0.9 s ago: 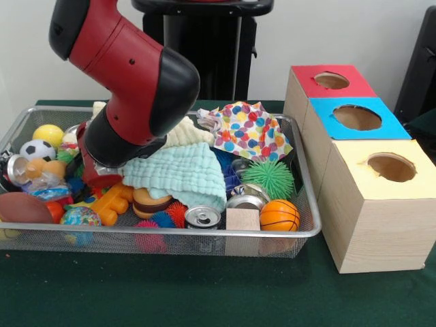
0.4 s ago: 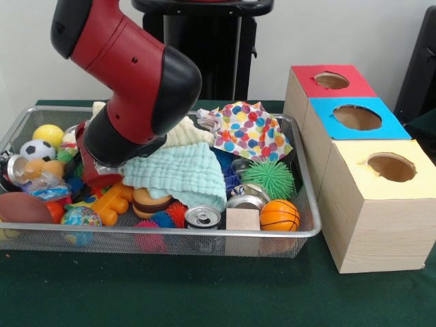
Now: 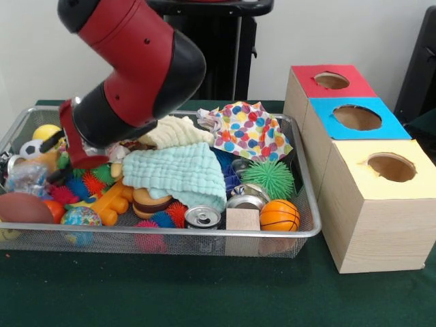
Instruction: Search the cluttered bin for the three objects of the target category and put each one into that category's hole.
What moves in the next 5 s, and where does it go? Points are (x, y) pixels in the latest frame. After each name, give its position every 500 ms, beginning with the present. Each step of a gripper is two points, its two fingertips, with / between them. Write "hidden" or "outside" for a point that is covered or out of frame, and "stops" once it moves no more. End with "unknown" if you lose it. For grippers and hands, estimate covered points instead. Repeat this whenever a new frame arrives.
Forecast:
crushed clear plastic bottle: (29, 181) (27, 182) (27, 183) (27, 183) (27, 183) (28, 183) (34, 185) (37, 186) (39, 186) (68, 160) (102, 124)
gripper: (46, 175)/(39, 152) (22, 154)/(15, 129) (15, 163)/(7, 138) (25, 155)/(18, 131) outside (5, 178)/(2, 158) (23, 191)/(20, 172) (25, 190)/(22, 172) (20, 182)/(19, 177) (41, 160)/(40, 156) (85, 108)/(84, 105)

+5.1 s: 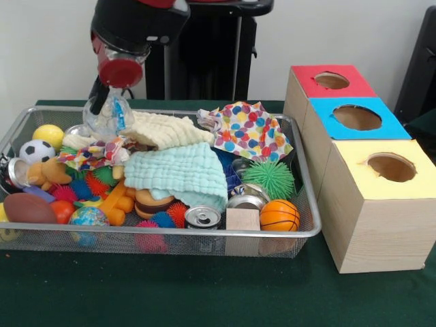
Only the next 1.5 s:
crushed clear plastic bottle: (108, 117) (152, 113) (237, 116) (302, 117)
gripper: (90, 104)/(89, 101) (134, 103)/(133, 100) (217, 107)/(214, 105) (302, 105)/(299, 102)

